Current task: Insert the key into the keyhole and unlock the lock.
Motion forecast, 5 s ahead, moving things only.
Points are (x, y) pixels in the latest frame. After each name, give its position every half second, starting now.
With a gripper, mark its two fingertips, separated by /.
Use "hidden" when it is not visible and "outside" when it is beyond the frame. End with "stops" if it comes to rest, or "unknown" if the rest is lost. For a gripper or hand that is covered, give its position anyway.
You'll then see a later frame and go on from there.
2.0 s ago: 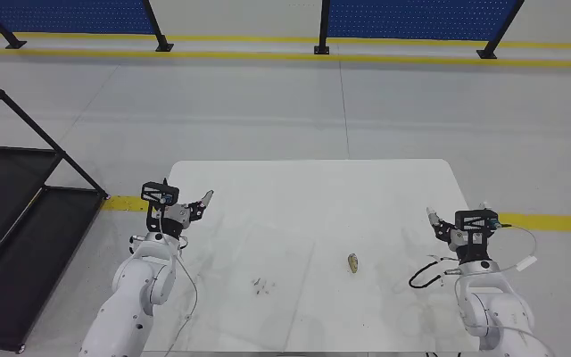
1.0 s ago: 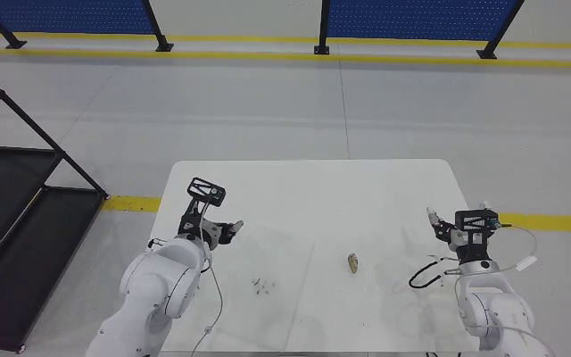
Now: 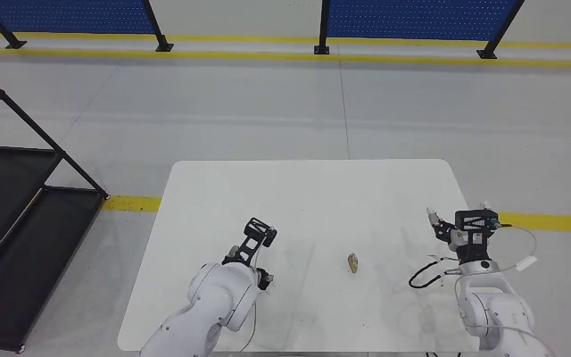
white sheet of paper: (260, 286) (260, 286) (260, 286) (260, 286) (260, 286) (260, 286) (260, 287) (259, 287) (257, 284) (253, 275) (249, 267)
robot's left gripper: (229, 253)/(276, 281) (230, 262)/(274, 292) (240, 266)/(267, 286) (247, 272)/(263, 285) (250, 276)/(262, 286) (253, 275)/(264, 284) (258, 278)/(259, 279) (255, 279)/(256, 279) (260, 272)/(261, 272) (264, 270)/(265, 270) (246, 252)/(247, 252)

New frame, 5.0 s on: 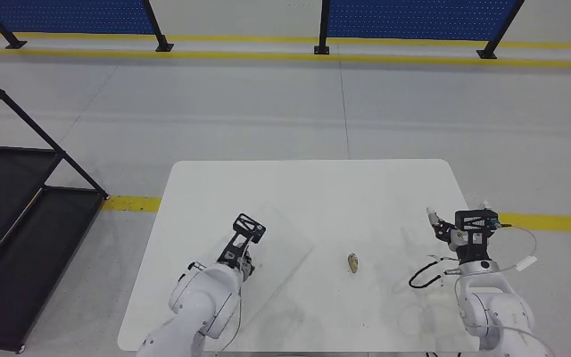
small silver key: hidden hidden hidden (267, 251) (251, 239) (239, 227) (234, 220) stops
white sheet of paper: (249, 267) (232, 255) (244, 276) stops
robot's left gripper: (246, 252)/(247, 252) (233, 250)/(233, 250) (251, 255)/(252, 255) (267, 249)/(267, 250) (251, 234)/(251, 234) (232, 217)/(232, 217) stops
robot's right gripper: (424, 209)/(486, 205) (424, 209)/(486, 205) (424, 209)/(486, 205) (424, 209)/(486, 205) (424, 209)/(486, 205) (424, 209)/(486, 205) (423, 209)/(484, 205) (381, 204)/(435, 194) (351, 235)/(397, 223) (343, 247)/(387, 235) (338, 259)/(384, 240)

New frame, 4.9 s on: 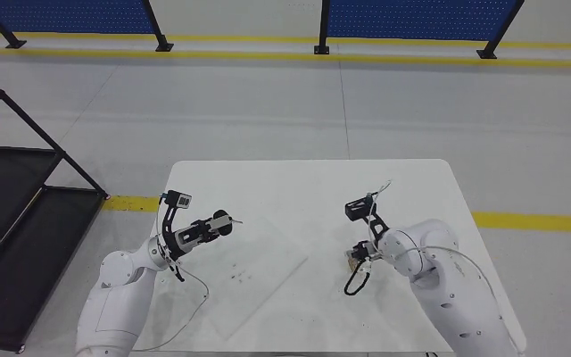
brass padlock: (352, 262) (352, 262) hidden hidden hidden hidden hidden (311, 226) (308, 227) (303, 234) (300, 240)
robot's right gripper: (343, 257)/(389, 240) (332, 265)/(373, 242) (337, 274)/(372, 252) (346, 271)/(364, 259) (345, 272)/(360, 260) (348, 267)/(349, 267) (322, 241)/(323, 240) (303, 227)/(303, 227) (302, 228)/(303, 228) (297, 236)/(297, 237) (293, 241)/(293, 242)

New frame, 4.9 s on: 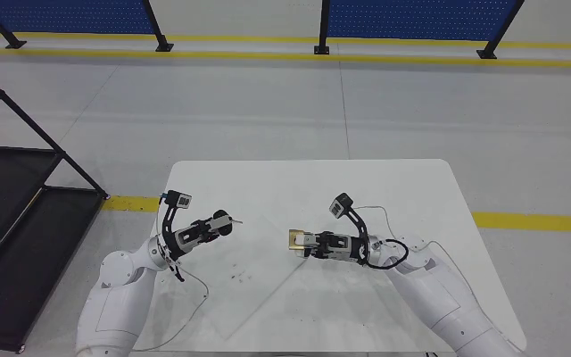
small silver key: (234, 220) (234, 220) (247, 236) (254, 236) (255, 238) (262, 244) (267, 249) stops
brass padlock: (301, 240) (299, 242) (299, 242) (299, 242) (297, 241) (296, 246) (295, 247) (293, 247) stops
robot's left gripper: (232, 217)/(232, 217) (232, 217)/(232, 217) (244, 232)/(244, 232) (251, 233)/(251, 233) (252, 233)/(252, 233) (258, 243)/(258, 243) (264, 246)/(263, 246) stops
robot's right gripper: (294, 241)/(294, 241) (292, 243)/(292, 243) (292, 243)/(292, 243) (292, 243)/(292, 243) (291, 241)/(290, 242) (289, 249)/(289, 249) (289, 249)/(289, 249) (287, 248)/(287, 248) stops

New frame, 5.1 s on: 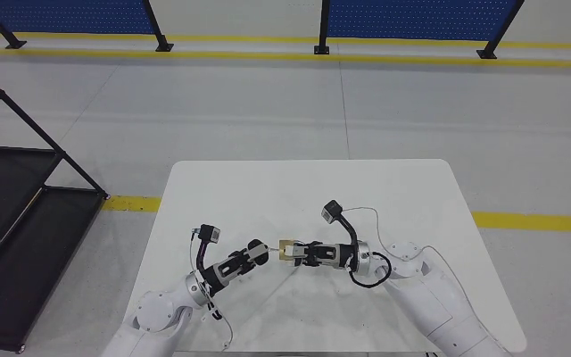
robot's left gripper: (267, 245)/(267, 245) (267, 244)/(267, 244) (267, 245)/(267, 244) (269, 245)/(269, 245) (269, 244)/(269, 244) (269, 244)/(269, 244) (271, 244)/(271, 244) (272, 245)/(272, 245) (273, 245)/(273, 244) (263, 244)/(258, 237) (262, 245)/(256, 237)

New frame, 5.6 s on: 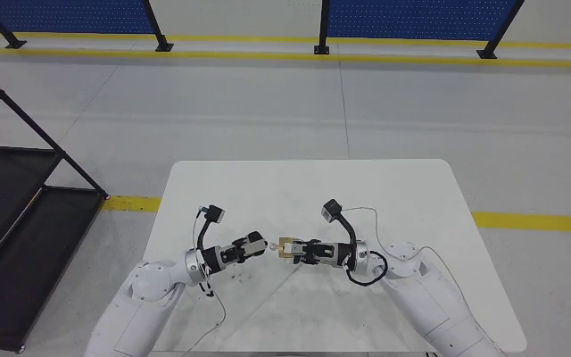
robot's left gripper: (263, 241)/(264, 243) (268, 245)/(269, 247) (273, 244)/(273, 245) (275, 244)/(275, 244) (275, 244)/(275, 244) (275, 245)/(275, 245) (274, 246)/(274, 246) (276, 247)/(276, 247) stops

